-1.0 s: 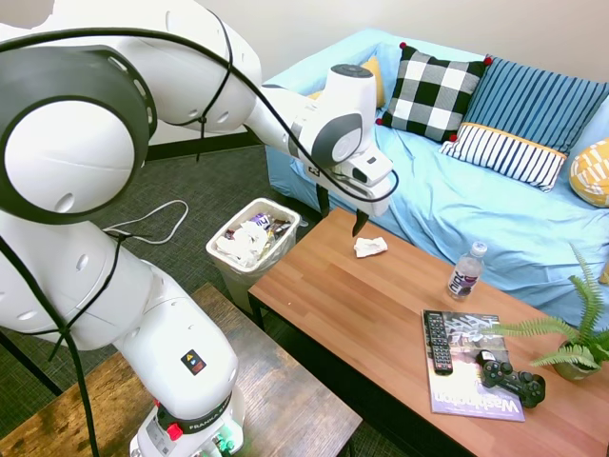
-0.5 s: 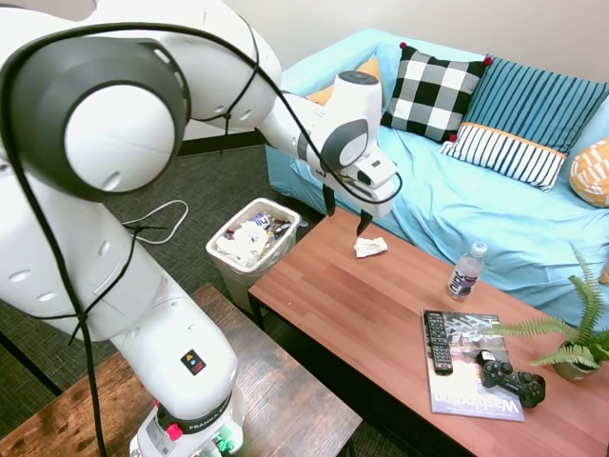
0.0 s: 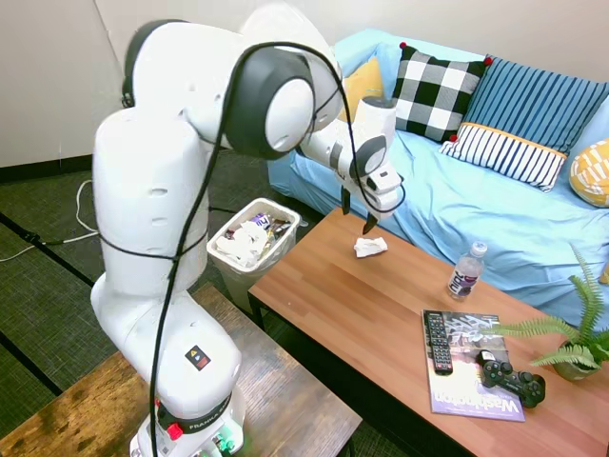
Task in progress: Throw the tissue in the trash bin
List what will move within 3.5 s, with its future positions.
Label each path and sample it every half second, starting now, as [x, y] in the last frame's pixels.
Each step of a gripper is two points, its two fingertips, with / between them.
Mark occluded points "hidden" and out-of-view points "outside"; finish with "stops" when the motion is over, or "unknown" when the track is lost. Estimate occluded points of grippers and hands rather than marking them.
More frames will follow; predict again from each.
crumpled white tissue: [370, 247] [370, 247] [370, 247] [370, 247] [371, 244] [358, 232] [292, 208] [267, 203]
white robot gripper with black fingers: [345, 214]/[364, 234] [355, 226]/[369, 245] [365, 237]/[376, 256] [364, 239]/[373, 254] [368, 239]/[372, 248] [355, 229]/[358, 234] [291, 203]/[295, 207] [263, 200]/[267, 204]

